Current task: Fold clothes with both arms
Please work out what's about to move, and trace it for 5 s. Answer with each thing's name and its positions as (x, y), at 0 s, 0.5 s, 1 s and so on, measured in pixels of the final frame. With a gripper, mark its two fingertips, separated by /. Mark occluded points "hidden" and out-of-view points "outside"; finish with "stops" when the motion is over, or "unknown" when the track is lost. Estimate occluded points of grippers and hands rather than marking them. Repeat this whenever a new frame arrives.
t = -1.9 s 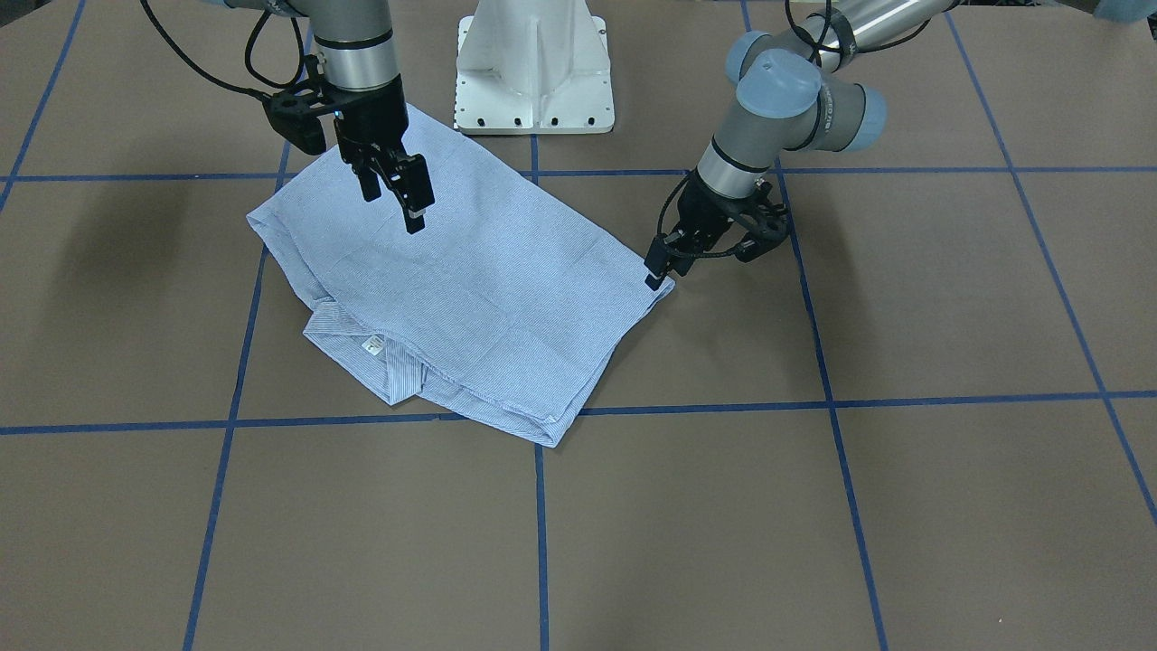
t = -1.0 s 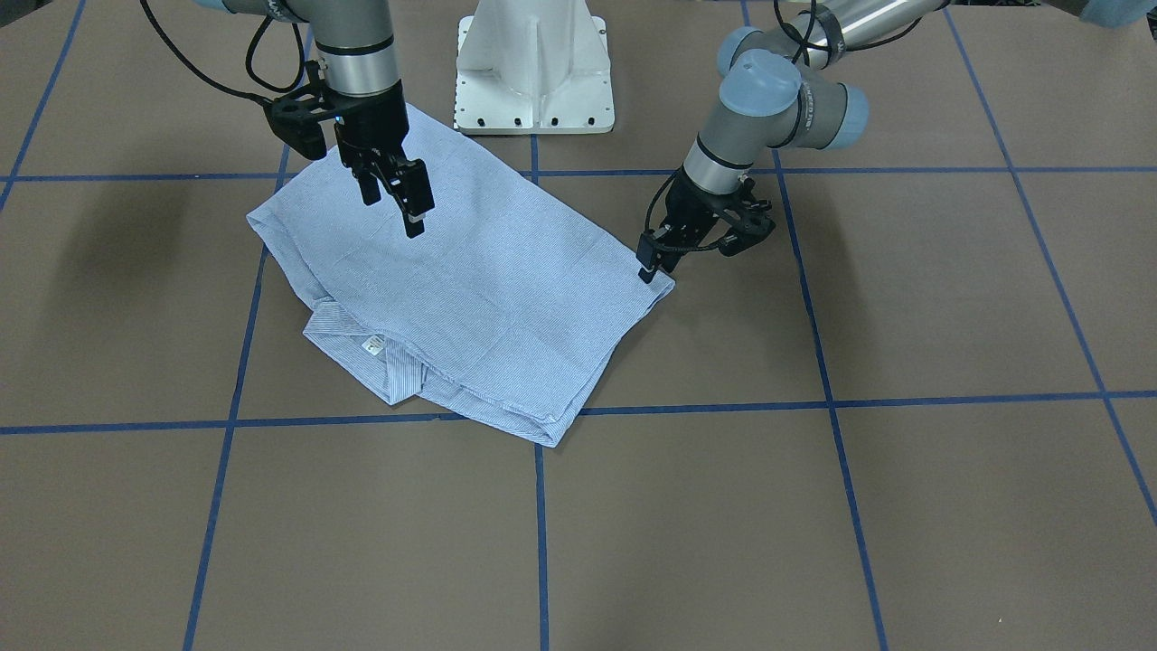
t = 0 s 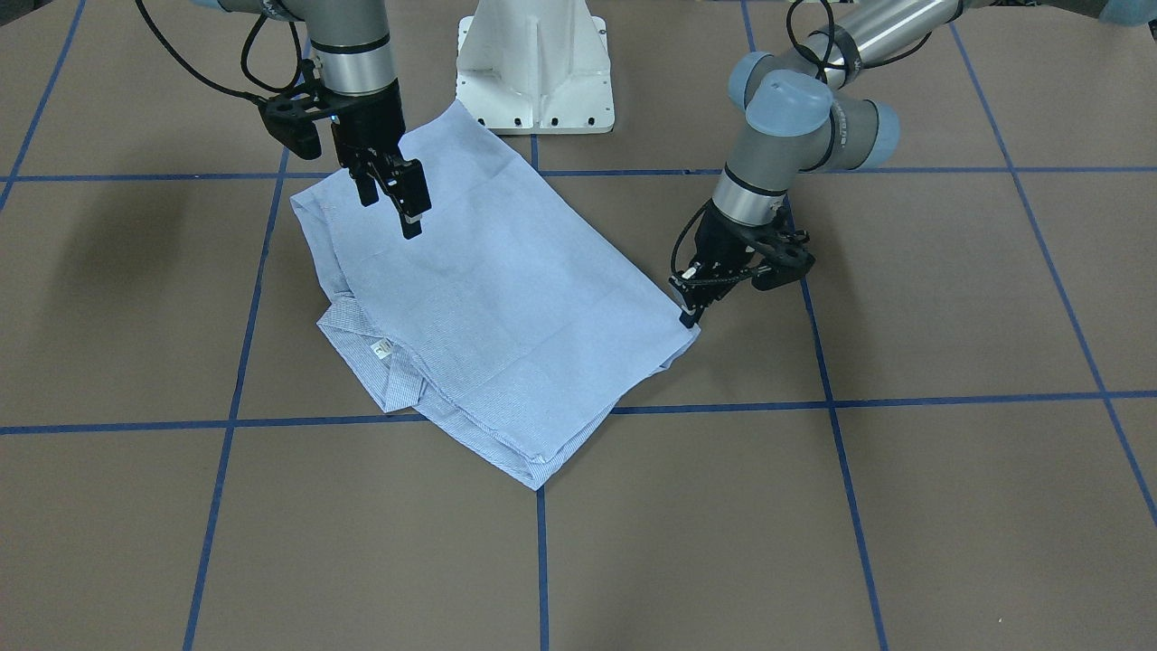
light blue striped shirt: (492, 300) (529, 354) (551, 382) (555, 387) (555, 387) (555, 387) (555, 387) (555, 387) (555, 387) (554, 383) (551, 373)
robot's left gripper: (684, 324)/(683, 324) (705, 453)/(704, 454) (725, 524)/(716, 525) (745, 466)/(706, 469) (754, 443)/(717, 445) (755, 442)/(717, 444) (755, 442)/(718, 444) (754, 442)/(718, 444) (753, 441)/(718, 445) (736, 397)/(705, 401) (682, 262)/(662, 267)
robot's right gripper: (412, 238)/(373, 208) (407, 239)/(368, 209) (413, 237)/(375, 207) (461, 222)/(422, 195) (474, 230)/(438, 203) (473, 228)/(438, 200) (472, 222)/(438, 195) (466, 218)/(448, 203) (460, 208)/(459, 207) (457, 198)/(457, 198) (455, 180)/(454, 179)

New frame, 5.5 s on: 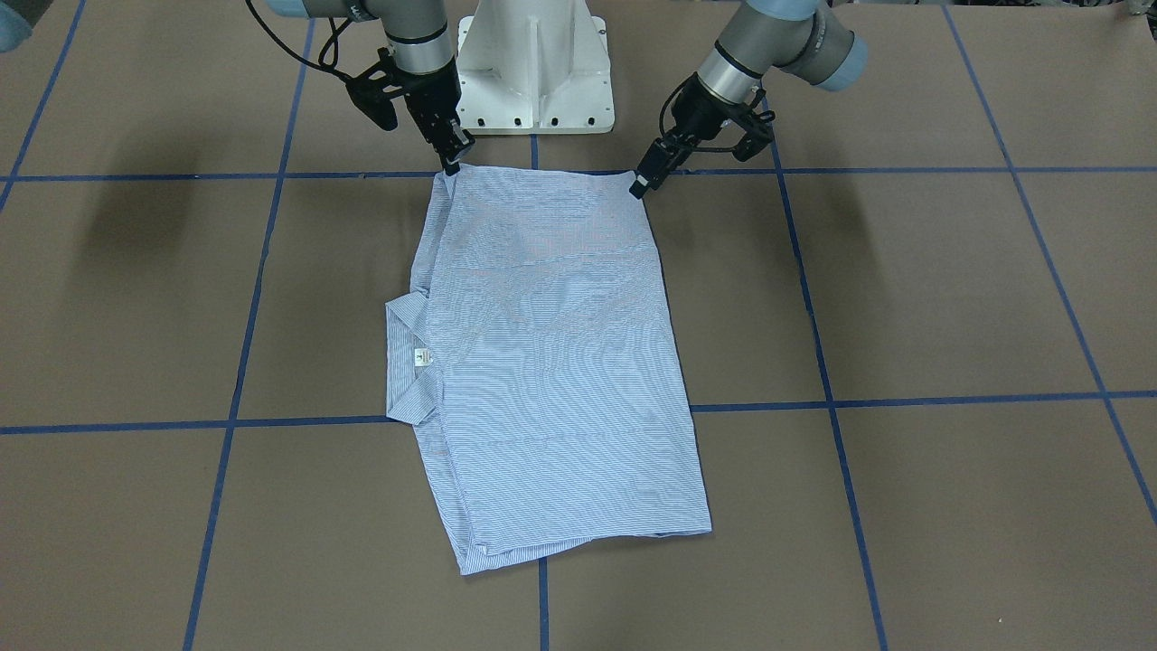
light blue striped shirt: (548, 363) (548, 363) (548, 363) (548, 363) (547, 361) (545, 344) (543, 327) (544, 325) (545, 324) (550, 344) (559, 387)
robot's left gripper: (648, 188)/(632, 196) (638, 172)/(624, 180) (638, 175)/(625, 182) (637, 177)/(626, 183) (623, 176)/(619, 178) (618, 170)/(618, 170) (606, 125)/(605, 125) (601, 80)/(601, 80) (618, 137)/(618, 137) (638, 240)/(638, 240) (667, 374)/(667, 374)
robot's right gripper: (452, 175)/(452, 175) (454, 171)/(454, 171) (454, 171)/(454, 171) (454, 171)/(454, 171) (454, 170)/(454, 169) (455, 168)/(454, 168) (451, 137)/(450, 137) (435, 110)/(435, 110) (429, 166)/(428, 165) (437, 257)/(437, 257) (461, 395)/(461, 395)

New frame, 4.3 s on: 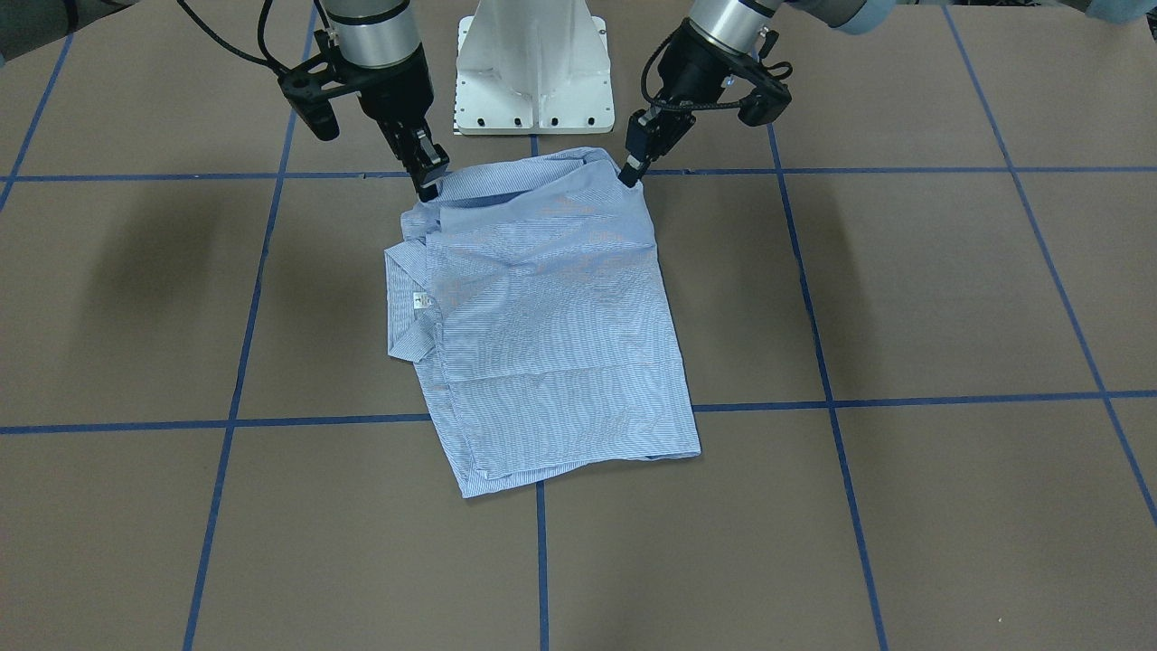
light blue striped shirt: (546, 324) (555, 367) (561, 403) (562, 424) (562, 439) (562, 446) stops
robot's left gripper: (626, 188)/(626, 188) (650, 317)/(650, 318) (680, 413)/(680, 413) (675, 455)/(675, 455) (677, 487)/(677, 487) (684, 508)/(684, 508) (699, 508)/(683, 521) (749, 513)/(726, 528) (827, 422)/(800, 424) (949, 372)/(914, 363) (1078, 343)/(1036, 327)
robot's right gripper: (430, 203)/(429, 203) (453, 343)/(452, 343) (457, 422)/(457, 422) (463, 461)/(462, 460) (462, 482)/(462, 482) (461, 500)/(461, 500) (467, 511)/(456, 499) (456, 551)/(422, 506) (330, 523)/(282, 473) (145, 462)/(81, 436) outside

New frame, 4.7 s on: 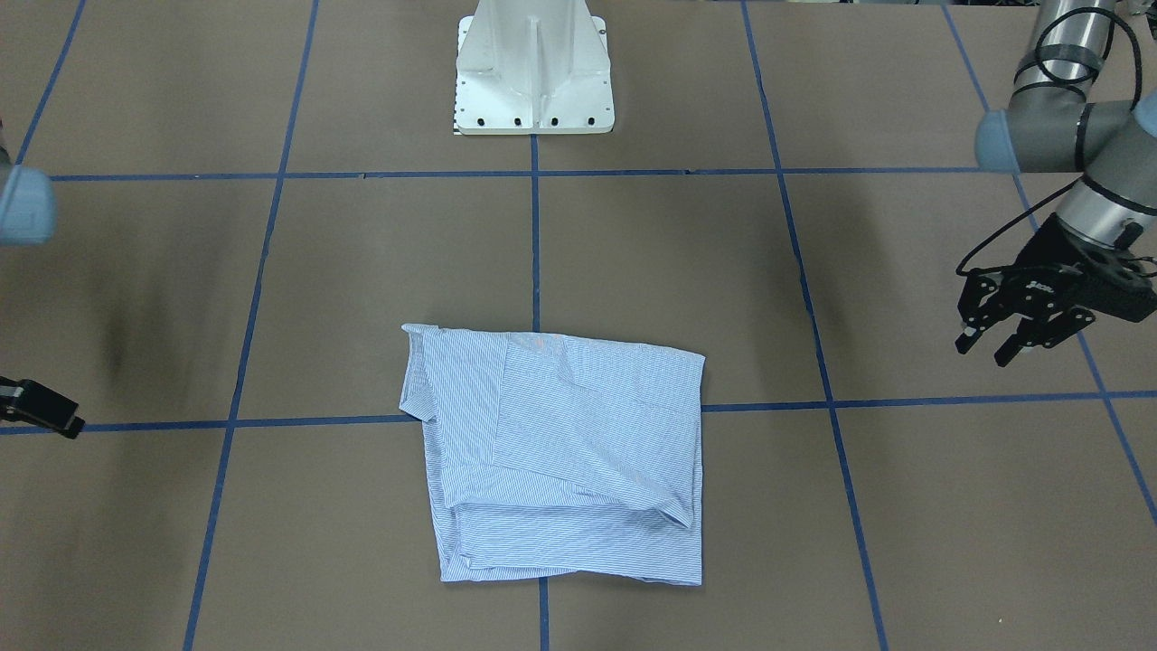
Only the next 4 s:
robot's left gripper: (991, 364)/(955, 352) (1122, 327)/(1075, 309) outside/(1096, 267) outside/(1100, 254) outside/(1100, 251) outside/(1098, 238) stops
robot's right gripper: (81, 434)/(10, 421) outside outside outside outside outside outside outside outside

